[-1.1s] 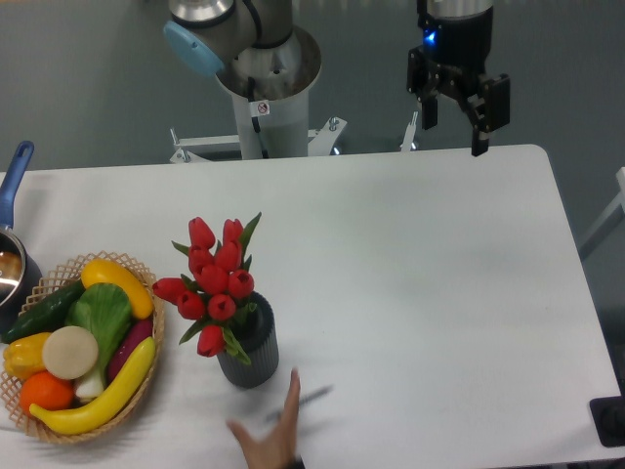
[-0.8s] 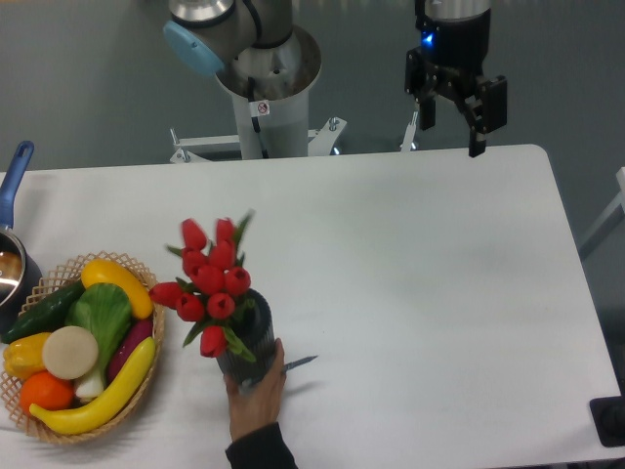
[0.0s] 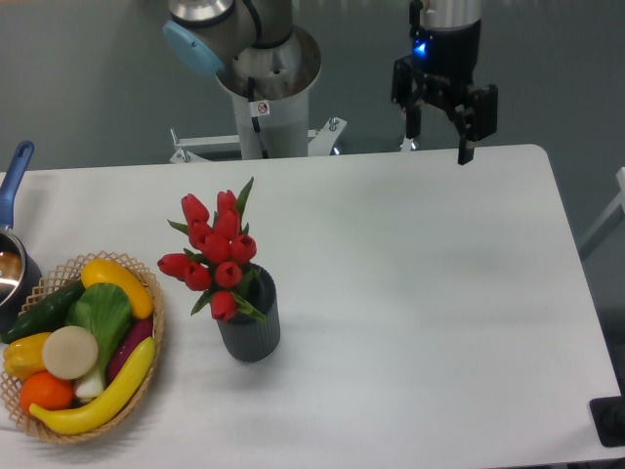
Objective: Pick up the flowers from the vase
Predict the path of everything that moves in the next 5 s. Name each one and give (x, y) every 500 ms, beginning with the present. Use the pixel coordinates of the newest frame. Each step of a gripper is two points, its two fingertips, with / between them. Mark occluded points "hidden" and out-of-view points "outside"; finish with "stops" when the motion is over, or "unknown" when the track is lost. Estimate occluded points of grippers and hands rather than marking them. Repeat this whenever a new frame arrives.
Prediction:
gripper: (462, 161)/(415, 136) (414, 192)/(363, 168) (368, 217)/(320, 188) (317, 250)/(275, 213) (278, 278)/(240, 235) (261, 291)/(225, 246) (256, 299)/(223, 253) (245, 308)/(214, 261) (235, 304)/(214, 273) (231, 300)/(215, 276) (232, 292)/(215, 268)

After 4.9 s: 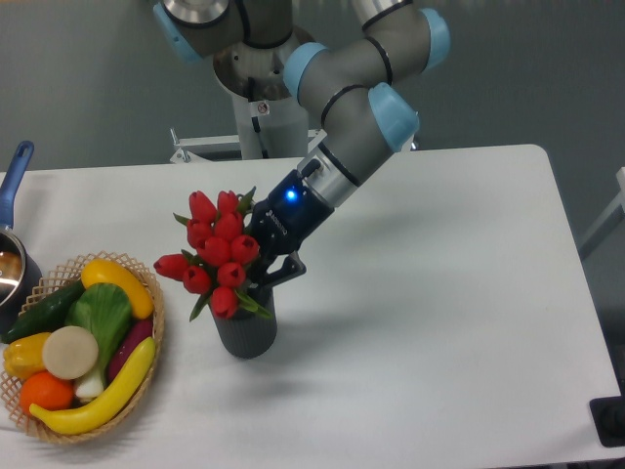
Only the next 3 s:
red tulip bouquet: (220, 255) (212, 224) (210, 201) (215, 174) (275, 163) (379, 167) (407, 173)
gripper: (232, 294)/(215, 270) (223, 268)/(203, 243) (219, 251)/(195, 226) (213, 228)/(186, 201) (269, 217)/(237, 191) (399, 224)/(364, 205) (407, 227)/(372, 209)

